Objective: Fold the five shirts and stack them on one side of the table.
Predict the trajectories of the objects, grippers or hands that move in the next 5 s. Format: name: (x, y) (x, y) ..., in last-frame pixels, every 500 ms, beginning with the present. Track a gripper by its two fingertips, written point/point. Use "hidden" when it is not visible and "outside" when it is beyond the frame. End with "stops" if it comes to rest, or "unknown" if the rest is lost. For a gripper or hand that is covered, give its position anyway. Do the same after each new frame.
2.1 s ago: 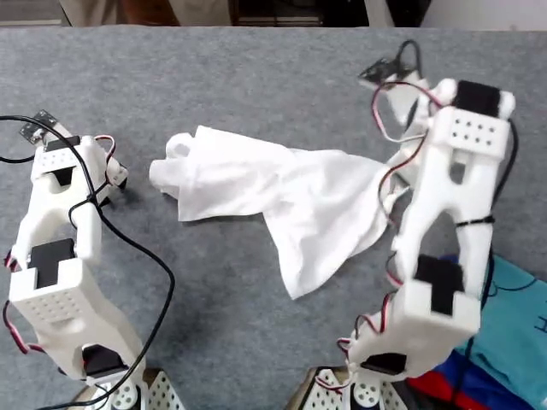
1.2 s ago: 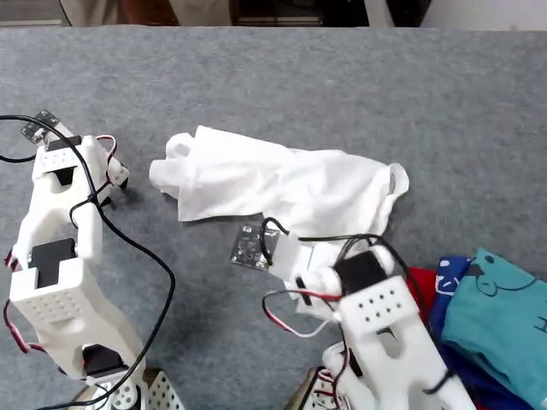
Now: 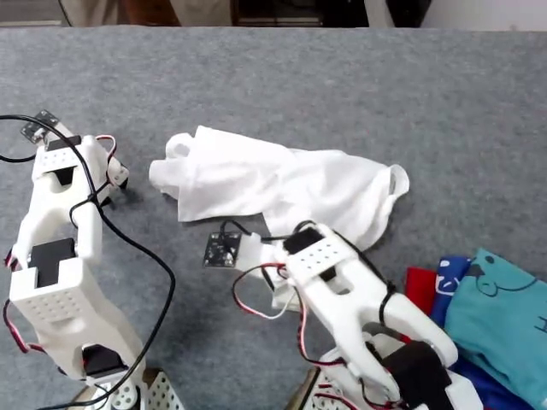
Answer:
white shirt: (286, 196) (286, 196) (288, 193) (290, 191) stops
left gripper: (107, 202)/(122, 187) (107, 202)/(122, 187) (110, 202)/(125, 187) (113, 202)/(129, 187) (137, 217)/(158, 212) (176, 244)/(194, 244) (210, 261)/(219, 260) (205, 258)/(212, 263) (194, 247)/(205, 259) (199, 235)/(210, 249) (203, 223)/(216, 239)
right gripper: (295, 289)/(299, 282) (314, 260)/(319, 254) (341, 208)/(347, 204) (368, 157)/(376, 155) (382, 141)/(389, 139) (390, 137)/(397, 135) stops

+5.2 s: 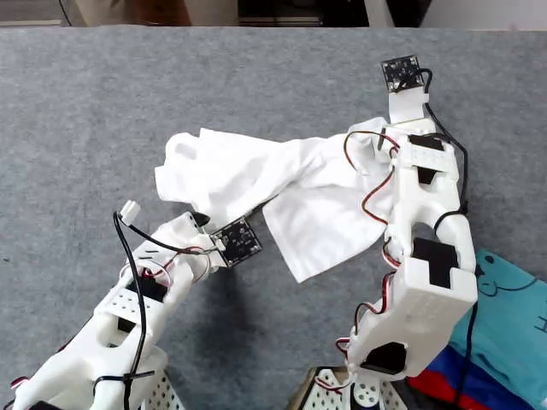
white shirt: (293, 188) (293, 188) (293, 188) (293, 188) (293, 187) (297, 181) (306, 157) (273, 170) (229, 191) (224, 193) (224, 193)
left gripper: (205, 218)/(218, 235) (205, 217)/(218, 234) (205, 217)/(217, 233) (206, 216)/(216, 226) (210, 215)/(215, 221) (197, 165)/(202, 169) (145, 114)/(151, 117) (107, 111)/(114, 113) (75, 120)/(82, 121) stops
right gripper: (390, 137)/(397, 135) (390, 137)/(397, 135) (390, 137)/(397, 135) (390, 137)/(397, 135) (390, 137)/(397, 135) (388, 125)/(395, 123) (420, 68)/(428, 65) (437, 60)/(445, 56) (447, 66)/(456, 62) stops

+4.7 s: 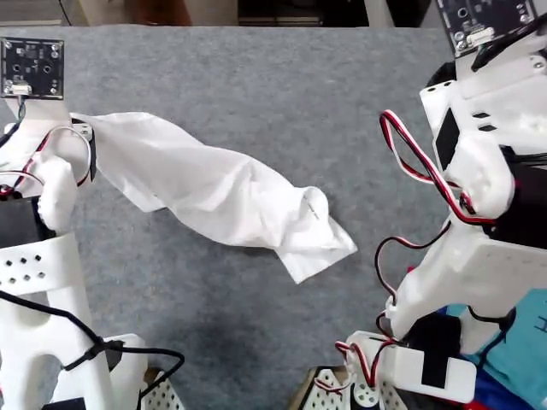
white shirt: (224, 193) (224, 193) (224, 193) (160, 192) (98, 219) (108, 228) (115, 231) (122, 233) stops
left gripper: (75, 120)/(82, 121) (75, 120)/(82, 121) (74, 118)/(81, 120) (2, 77)/(8, 79) (0, 92)/(1, 94) (3, 130)/(6, 133) (21, 157)/(25, 160) (38, 184)/(43, 187) (44, 193)/(50, 196) stops
right gripper: (445, 67)/(454, 64) (445, 67)/(454, 64) (449, 70)/(459, 65) (500, 59)/(512, 57) (456, 90)/(469, 86) (233, 207)/(243, 193) (229, 225)/(239, 212) (225, 244)/(235, 230) (251, 225)/(260, 216) (175, 251)/(188, 232) (164, 239)/(170, 232)

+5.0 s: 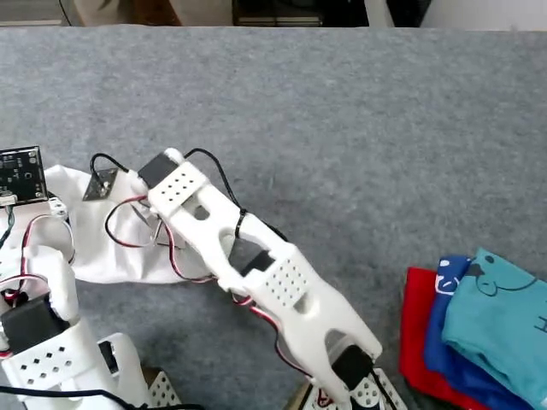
white shirt: (125, 232) (173, 220) (218, 223) (237, 225) stops
left gripper: (44, 193)/(50, 196) (62, 212)/(68, 214) (88, 217)/(94, 219) (98, 219)/(104, 221) stops
right gripper: (164, 239)/(170, 232) (242, 220)/(249, 214) (318, 225)/(326, 219) (318, 219)/(330, 206) (261, 215)/(274, 196) (249, 212)/(262, 190) (253, 214)/(267, 192) (257, 215)/(271, 194) (258, 216)/(273, 198) stops

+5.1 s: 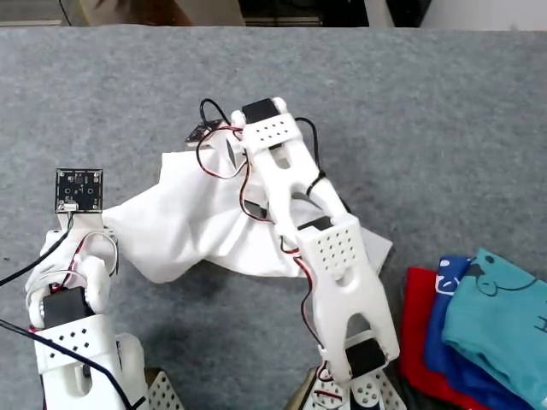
white shirt: (238, 223) (239, 224) (240, 225) (240, 225) (240, 225) (240, 225) (239, 225) (239, 225) (227, 213) (231, 214) (229, 224)
left gripper: (98, 219)/(104, 221) (98, 219)/(104, 221) (98, 219)/(104, 221) (98, 219)/(104, 221) (98, 219)/(104, 221) (98, 219)/(104, 221) (98, 219)/(104, 221) (98, 219)/(104, 221) (87, 221)/(93, 224) (88, 221)/(94, 224) (79, 223)/(85, 226)
right gripper: (256, 214)/(272, 201) (261, 217)/(276, 205) (266, 217)/(279, 206) (270, 219)/(280, 206) (268, 227)/(280, 212) (262, 228)/(274, 214) (262, 227)/(272, 218) (262, 225)/(271, 218) (258, 191)/(265, 185) (265, 196)/(272, 190) (259, 258)/(265, 250)

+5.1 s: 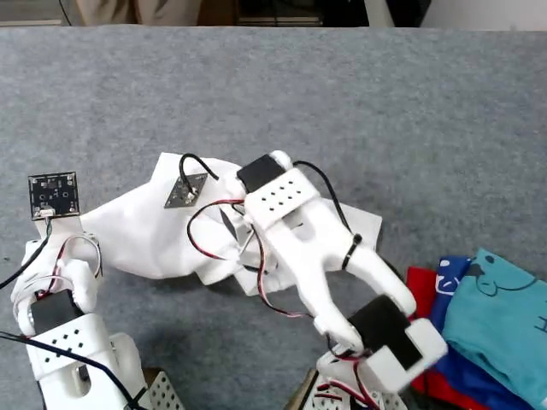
right gripper: (257, 270)/(264, 262) (260, 299)/(271, 278) (256, 298)/(268, 275) (252, 294)/(263, 271) (251, 297)/(261, 273) (250, 295)/(260, 272) (249, 293)/(259, 271) (249, 291)/(258, 270) (248, 289)/(257, 271) stops

